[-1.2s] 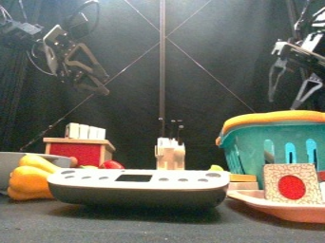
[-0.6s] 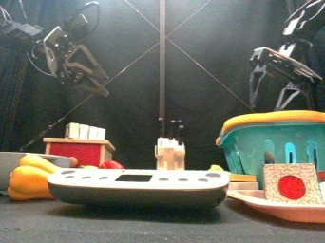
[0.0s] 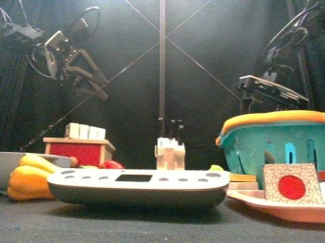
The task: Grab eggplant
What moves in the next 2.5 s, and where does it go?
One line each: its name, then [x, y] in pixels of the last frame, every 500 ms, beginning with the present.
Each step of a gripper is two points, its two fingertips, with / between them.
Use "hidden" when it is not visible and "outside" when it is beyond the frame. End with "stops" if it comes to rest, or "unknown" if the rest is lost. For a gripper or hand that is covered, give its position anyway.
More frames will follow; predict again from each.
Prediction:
right gripper: [242, 129]/[264, 135] [239, 148]/[262, 153] [236, 156]/[259, 161] [235, 161]/[258, 166] [237, 165]/[253, 168] [238, 165]/[248, 167]

